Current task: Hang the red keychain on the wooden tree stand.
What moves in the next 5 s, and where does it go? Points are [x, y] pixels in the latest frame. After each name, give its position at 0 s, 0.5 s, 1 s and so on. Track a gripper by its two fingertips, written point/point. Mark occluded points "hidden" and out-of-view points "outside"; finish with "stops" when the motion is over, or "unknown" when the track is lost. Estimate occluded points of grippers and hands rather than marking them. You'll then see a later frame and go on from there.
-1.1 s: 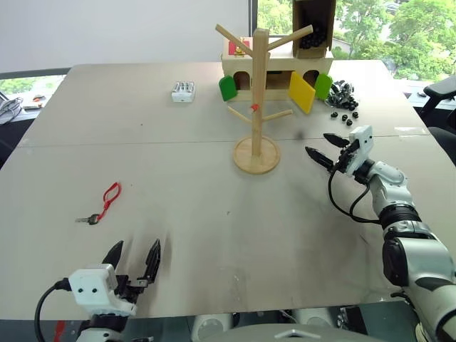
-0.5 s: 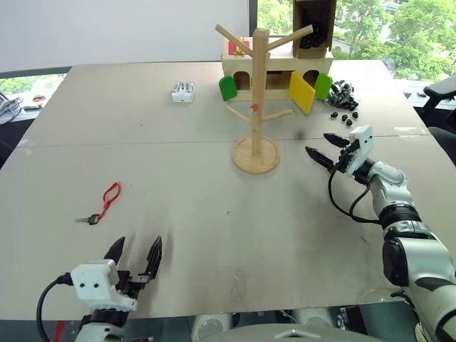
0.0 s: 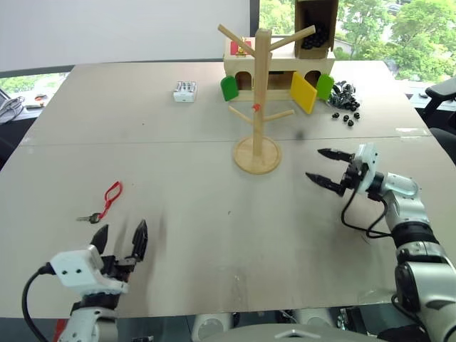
red keychain with key: [107, 203] [108, 202] [109, 202] [112, 202] [151, 167] [206, 118] [246, 104] [256, 122] [254, 124] [251, 125] [246, 125]
left gripper: [108, 224]/[144, 219] [101, 207]/[134, 203] [104, 201]/[131, 198] [112, 197]/[128, 195] [153, 163]/[158, 163] [204, 113]/[209, 115] [245, 101]/[249, 103] [252, 114]/[256, 117] [251, 114]/[257, 117] [246, 115]/[256, 119] [219, 118]/[247, 125]
right gripper: [318, 150]/[306, 172] [312, 171]/[306, 202] [311, 177]/[305, 211] [310, 180]/[305, 217] [332, 154]/[322, 189] [364, 119]/[348, 152] [380, 106]/[362, 141] [387, 105]/[370, 139] [387, 104]/[369, 138] [386, 103]/[369, 138] [383, 106]/[366, 139]

